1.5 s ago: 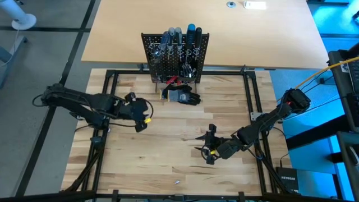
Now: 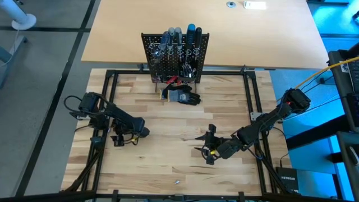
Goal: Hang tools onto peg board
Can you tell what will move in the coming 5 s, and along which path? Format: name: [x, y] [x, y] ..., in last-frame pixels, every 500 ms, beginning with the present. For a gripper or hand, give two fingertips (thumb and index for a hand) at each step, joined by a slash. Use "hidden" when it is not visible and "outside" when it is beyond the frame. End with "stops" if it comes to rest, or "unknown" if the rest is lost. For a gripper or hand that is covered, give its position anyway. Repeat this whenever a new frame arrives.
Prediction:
robot's left gripper: [111, 127]/[111, 136] [107, 128]/[106, 135] [108, 130]/[107, 133] [110, 130]/[110, 133] [125, 131]/[124, 134] [152, 116]/[152, 120] [180, 86]/[182, 89] [184, 65]/[186, 68] [184, 63]/[187, 68] [173, 66]/[177, 73] [136, 71]/[141, 76]

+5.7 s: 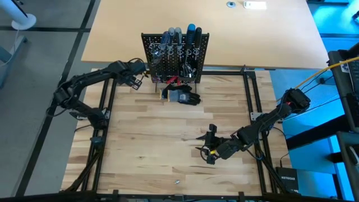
human hand: outside outside outside [94, 199]/[90, 194] [96, 196]/[91, 189] [97, 193]/[91, 186] [98, 194]/[92, 186] [102, 196]/[96, 189] [95, 201]/[90, 198] outside outside
robot's left gripper: [122, 76]/[128, 79] [118, 77]/[124, 80] [121, 78]/[125, 82] [119, 81]/[122, 84] [117, 80]/[118, 83] [115, 80]/[116, 82] [116, 80]/[116, 82] [119, 84]/[119, 86] [117, 84]/[118, 86] [122, 84]/[123, 86] [124, 82]/[126, 87]

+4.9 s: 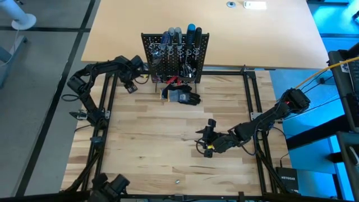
human hand: outside outside outside [89, 201]/[85, 199] [93, 200]/[91, 195] [94, 201]/[92, 197] outside outside outside outside outside
robot's left gripper: [124, 82]/[126, 86] [123, 82]/[125, 86] [123, 84]/[125, 88] [123, 85]/[124, 89] [122, 89]/[122, 93] [122, 91]/[122, 92] [124, 91]/[124, 93] [128, 93]/[128, 95] [143, 101]/[143, 103] [170, 97]/[171, 99] [184, 82]/[185, 84]

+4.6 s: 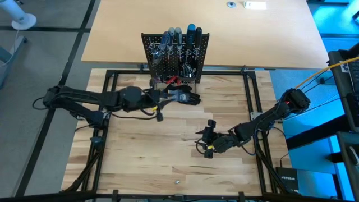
robot's left gripper: [174, 96]/[175, 98] [184, 78]/[185, 81] [184, 62]/[186, 64] [183, 66]/[187, 72] [163, 89]/[165, 95] [158, 126]/[158, 131] [158, 133]/[159, 138] [159, 133]/[160, 138] [159, 134]/[160, 138] [159, 134]/[159, 139] [161, 130]/[161, 134]
robot's right gripper: [195, 142]/[196, 134] [195, 142]/[196, 134] [195, 142]/[196, 134] [195, 142]/[196, 134] [195, 143]/[196, 136] [192, 157]/[191, 149] [183, 177]/[180, 169] [179, 186]/[176, 178] [178, 186]/[175, 178] [177, 181]/[175, 177] [176, 172]/[175, 169]

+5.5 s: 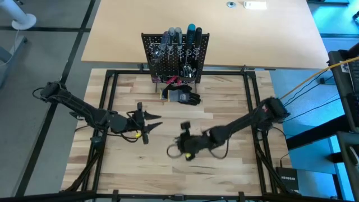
robot's left gripper: [162, 117]/[163, 122] [153, 102]/[155, 106] [152, 91]/[154, 95] [154, 91]/[156, 96] [144, 94]/[145, 99] [138, 103]/[139, 106] [137, 105]/[137, 107] [136, 106]/[136, 107] [137, 106]/[137, 107] [138, 106]/[138, 107] [139, 112]/[139, 113]
robot's right gripper: [175, 143]/[175, 140] [185, 91]/[185, 88] [189, 66]/[190, 64] [188, 69]/[192, 62] [206, 80]/[208, 75] [213, 95]/[213, 95] [217, 103]/[217, 102] [221, 104]/[221, 104] stops

